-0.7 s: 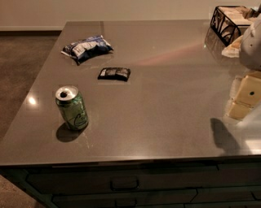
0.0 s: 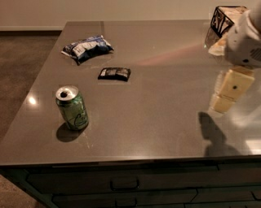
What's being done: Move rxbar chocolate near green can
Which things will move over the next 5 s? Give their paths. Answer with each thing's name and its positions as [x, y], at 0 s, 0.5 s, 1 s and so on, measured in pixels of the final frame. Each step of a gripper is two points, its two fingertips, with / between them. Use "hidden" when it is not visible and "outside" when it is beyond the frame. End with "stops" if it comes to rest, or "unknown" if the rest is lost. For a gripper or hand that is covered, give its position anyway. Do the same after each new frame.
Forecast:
black rxbar chocolate bar: [114, 74] [114, 74] [114, 74] [114, 74] [114, 74] [114, 74] [115, 74] [116, 75] [117, 76] [118, 79] [116, 86]
robot gripper: [215, 114]/[210, 51] [185, 103]/[186, 50] [156, 93]/[163, 49] [133, 85]/[144, 49] [124, 84]/[136, 51] [120, 86]/[132, 55] [119, 84]/[129, 60] [119, 80]/[125, 65] [119, 76]/[121, 70] [121, 77]/[121, 73] [119, 84]/[117, 79]

